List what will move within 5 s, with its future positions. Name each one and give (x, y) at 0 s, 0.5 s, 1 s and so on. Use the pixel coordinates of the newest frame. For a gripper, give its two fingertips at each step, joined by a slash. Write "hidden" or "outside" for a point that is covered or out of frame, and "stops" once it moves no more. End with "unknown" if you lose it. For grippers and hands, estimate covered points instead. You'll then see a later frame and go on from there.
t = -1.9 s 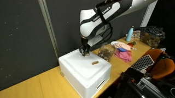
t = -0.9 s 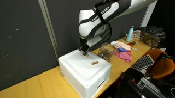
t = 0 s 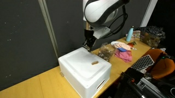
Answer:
tan rubber band bundle: (92, 52) (92, 59) (91, 62) (92, 61) (93, 60) (94, 62) (93, 62) stops
gripper: (90, 51)/(90, 51) (90, 58)/(90, 59) (89, 62)/(89, 62) (89, 60)/(89, 60) (91, 59)/(90, 59) (93, 62)/(92, 62) (94, 60)/(91, 64) (98, 59)/(92, 67) (99, 61)/(94, 69) (96, 58)/(94, 65) (97, 57)/(97, 64)

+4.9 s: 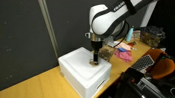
tan rubber band bundle: (92, 62) (92, 62) (92, 62) (92, 62) (92, 62) (91, 61) (95, 54) (99, 47) (107, 44) (115, 45) (112, 47)
brown rubber band bundle: (95, 65) (95, 65) (95, 65) (95, 64) (95, 64) (95, 63) (99, 56) (102, 48) (110, 45) (117, 46) (113, 48)
gripper: (97, 57)/(96, 64) (97, 59)/(97, 66) (95, 60)/(95, 67) (93, 60)/(93, 67) (93, 62)/(93, 65) (93, 63)/(93, 63) (92, 56)/(92, 57) (99, 48)/(99, 49) (111, 44)/(111, 44) (117, 46)/(117, 46) (113, 48)/(113, 48)

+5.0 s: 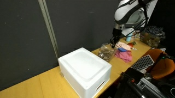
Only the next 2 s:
tan rubber band bundle: (112, 47) (108, 48) (106, 50) stops
brown rubber band bundle: (113, 48) (109, 48) (107, 51) stops
gripper: (113, 48)/(113, 48) (109, 48)/(109, 48) (107, 50)/(106, 51) (108, 45)/(105, 46) (104, 41)/(98, 44)

